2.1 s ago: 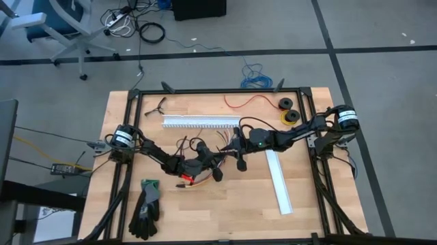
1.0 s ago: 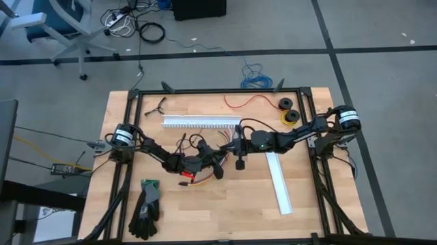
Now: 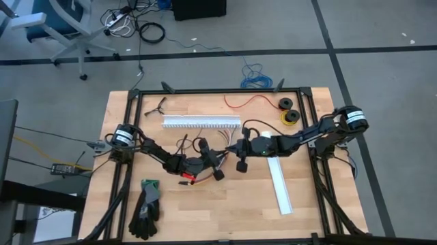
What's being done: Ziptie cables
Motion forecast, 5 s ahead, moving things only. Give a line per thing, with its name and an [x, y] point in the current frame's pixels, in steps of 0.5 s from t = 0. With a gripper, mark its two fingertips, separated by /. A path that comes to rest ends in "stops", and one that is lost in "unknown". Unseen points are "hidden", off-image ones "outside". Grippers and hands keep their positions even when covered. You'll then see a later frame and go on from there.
robot's right gripper: [225, 148]/[225, 148] [223, 148]/[224, 145] [222, 146]/[223, 143] [222, 145]/[222, 145] [222, 146]/[222, 146] [223, 145]/[223, 145] [223, 144]/[223, 144] [221, 137]/[221, 137] [227, 126]/[227, 126] [233, 146]/[233, 146] [232, 147]/[232, 147]

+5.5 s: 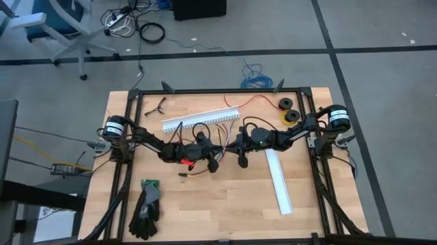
robot's left gripper: [223, 147]/[224, 149] [222, 146]/[224, 149] [223, 141]/[225, 145] [224, 142]/[224, 142] [223, 141]/[223, 141] [223, 141]/[223, 141] [223, 141]/[223, 141] [222, 137]/[222, 137] [221, 130]/[221, 130] [220, 131]/[220, 131] [216, 133]/[216, 133]
robot's right gripper: [225, 150]/[225, 148] [225, 150]/[225, 147] [225, 150]/[225, 146] [221, 151]/[221, 147] [219, 150]/[219, 146] [218, 144]/[219, 142] [218, 144]/[218, 143] [222, 154]/[222, 154] [225, 160]/[225, 160] [230, 153]/[230, 153] [220, 153]/[220, 150]

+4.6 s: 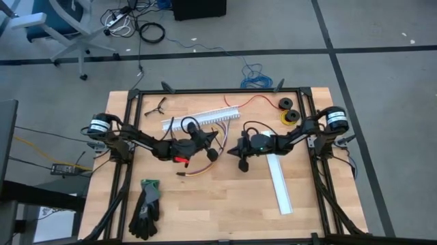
black zip tie: [218, 140] [216, 141] [216, 141] [215, 139] [213, 138] [212, 137] [210, 136] stops
black zip tie: [190, 141] [190, 141] [190, 141] [190, 141] [190, 141] [190, 141] [190, 141] [190, 141] [192, 143] [194, 148] [196, 152]
robot's left gripper: [218, 132]/[218, 132] [216, 133]/[216, 133] [216, 133]/[216, 133] [213, 130]/[213, 130] [209, 124]/[209, 124] [211, 129]/[213, 131] [211, 137]/[215, 142] [200, 139]/[203, 145] [196, 138]/[199, 142] [200, 140]/[200, 140] [201, 149]/[202, 149]
robot's right gripper: [227, 152]/[227, 152] [220, 151]/[221, 147] [219, 149]/[220, 145] [221, 148]/[221, 147] [223, 150]/[223, 150] [221, 151]/[222, 147] [229, 140]/[231, 134] [239, 146]/[240, 141] [240, 150]/[241, 144] [239, 154]/[240, 149] [234, 166]/[233, 160]

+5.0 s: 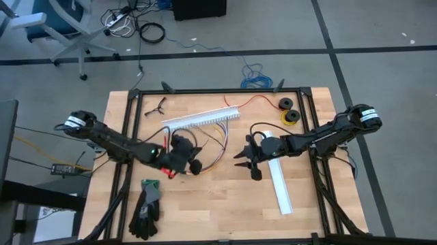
black zip tie: [208, 135] [207, 135] [208, 135] [208, 135] [212, 133] [218, 132] [225, 132] stops
black zip tie: [196, 152] [187, 161] [182, 162] [182, 162] [182, 161] [182, 161] [184, 161] [185, 162] [188, 156] [188, 163] [188, 168]
robot's left gripper: [202, 148]/[202, 148] [192, 159]/[192, 159] [185, 161]/[185, 161] [184, 162]/[184, 162] [185, 161]/[185, 161] [184, 159]/[184, 159] [187, 159]/[187, 159] [187, 160]/[187, 160] [192, 153]/[192, 154] [195, 155]/[197, 157] [189, 160]/[190, 162]
robot's right gripper: [234, 165]/[234, 159] [218, 181]/[217, 176] [198, 180]/[197, 175] [194, 176]/[193, 173] [194, 169]/[194, 169] [190, 171]/[190, 171] [192, 166]/[192, 166] stops

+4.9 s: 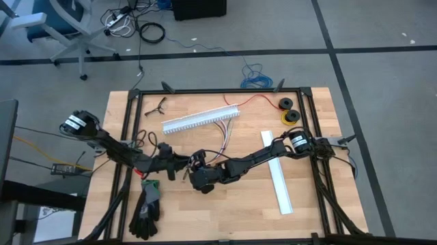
multicolored wire bundle: [216, 150] [218, 150] [220, 149] [221, 148] [221, 146] [223, 145] [225, 143] stops
black zip tie: [224, 132] [226, 132] [228, 131] [226, 131] [223, 131] [227, 129] [232, 127] stops
black zip tie: [188, 168] [190, 168] [191, 168] [192, 166] [191, 164] [193, 162] [198, 159] [203, 157] [207, 156] stops
robot's left gripper: [191, 158]/[192, 161] [189, 166]/[189, 168] [187, 156]/[188, 159] [189, 160]/[189, 161] [177, 145]/[178, 146] [183, 152]/[183, 153] [182, 154]/[183, 155] [191, 154]/[192, 155] [192, 152]/[194, 157] stops
robot's right gripper: [191, 167]/[191, 167] [190, 167]/[190, 167] [196, 167]/[196, 167] [200, 167]/[200, 167] [198, 164]/[198, 164] [197, 162]/[197, 162] [203, 159]/[203, 159] [206, 158]/[206, 158] [208, 158]/[208, 158] [210, 157]/[210, 157] [207, 159]/[207, 159]

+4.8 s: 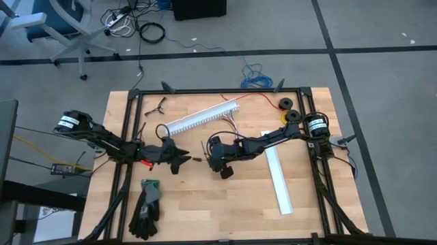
robot's left gripper: [189, 153]/[192, 158] [193, 157]/[195, 162] [196, 160]/[198, 165] [196, 152]/[199, 157] stops
robot's right gripper: [208, 159]/[208, 159] [207, 158]/[207, 158] [212, 164]/[211, 163] [210, 162]/[209, 158] [213, 154]/[213, 151] [214, 147]/[213, 144] [209, 156]/[209, 153] [208, 162]/[208, 159] [209, 159]/[209, 158] [210, 157]/[210, 157] [206, 154]/[206, 153]

